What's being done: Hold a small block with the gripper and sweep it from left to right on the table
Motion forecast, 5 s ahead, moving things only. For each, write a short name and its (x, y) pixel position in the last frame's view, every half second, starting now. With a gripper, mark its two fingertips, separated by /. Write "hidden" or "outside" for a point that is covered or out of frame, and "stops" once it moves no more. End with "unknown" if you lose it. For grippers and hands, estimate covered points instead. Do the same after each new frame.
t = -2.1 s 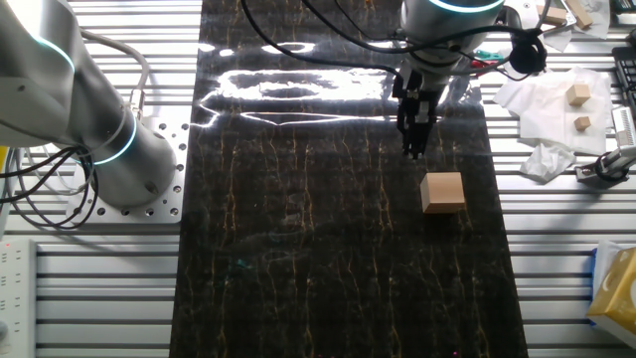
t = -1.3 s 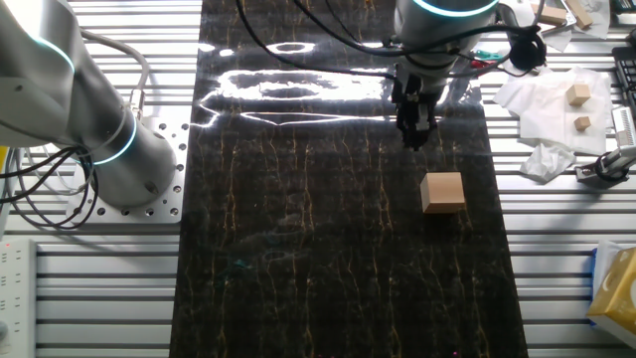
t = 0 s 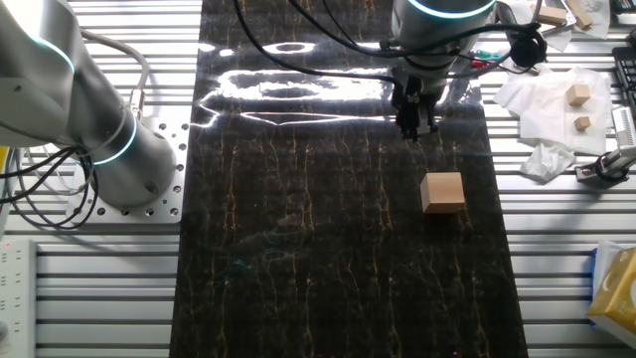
gripper: (402, 128)/(404, 133) (401, 122)/(406, 139) (401, 120)/(406, 140) (399, 116)/(408, 144) (399, 114)/(408, 145) (398, 108)/(410, 148) stops

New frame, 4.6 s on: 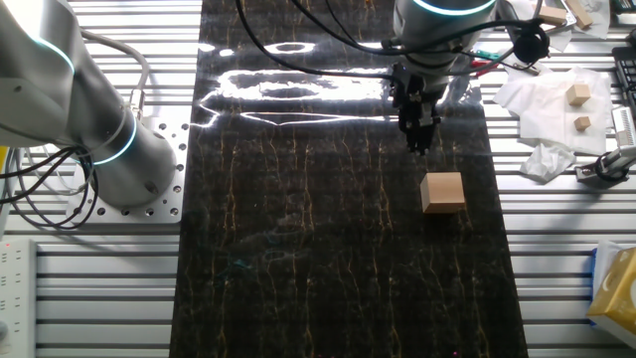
gripper: (398, 108)/(410, 148) (398, 109)/(410, 148) (398, 108)/(410, 148) (398, 109)/(410, 149) (398, 109)/(410, 149) (399, 111)/(411, 150) (404, 112)/(416, 151) (403, 110)/(414, 150) (405, 110)/(416, 150) (414, 110)/(426, 149) (418, 110)/(430, 150)

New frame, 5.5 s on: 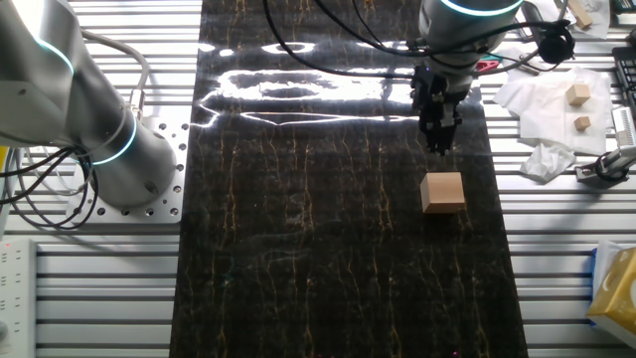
gripper: (418, 110)/(429, 150) (418, 113)/(429, 149) (418, 117)/(427, 146) (418, 117)/(428, 146) (418, 112)/(429, 149) (421, 117)/(430, 146) (423, 116)/(432, 145) (425, 116)/(434, 146) (429, 120)/(439, 149) (433, 121)/(443, 151) (435, 124)/(445, 153)

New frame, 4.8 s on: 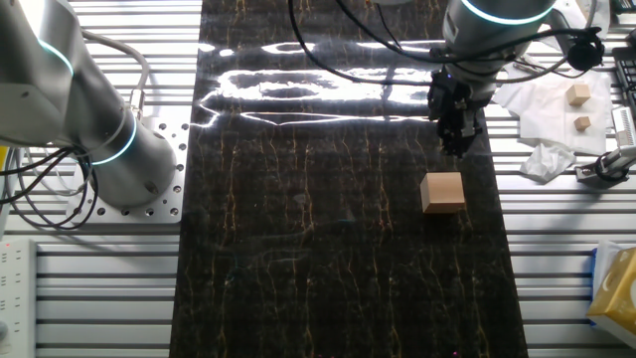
gripper: (434, 123)/(444, 152) (436, 125)/(447, 155) (442, 129)/(453, 159) (445, 132)/(456, 162) (450, 135)/(461, 165) (452, 137)/(463, 167) (456, 140)/(468, 170) (460, 144)/(473, 174) (464, 145)/(477, 175) (467, 151)/(479, 181) (468, 151)/(479, 182)

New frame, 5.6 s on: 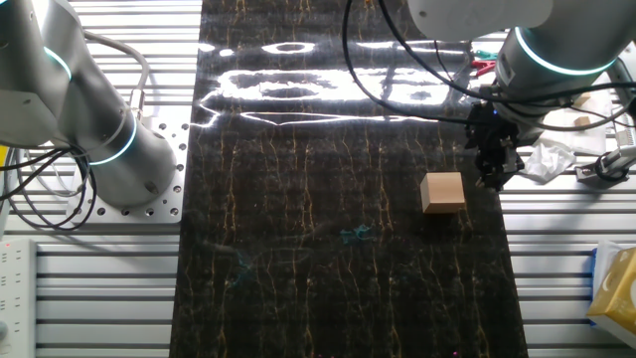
gripper: (469, 151)/(479, 182) (468, 154)/(478, 185) (467, 154)/(477, 185) (460, 156)/(469, 187) (460, 157)/(469, 188) (458, 159)/(467, 189) (456, 161)/(465, 191) (454, 163)/(463, 193) (453, 164)/(461, 194) stops

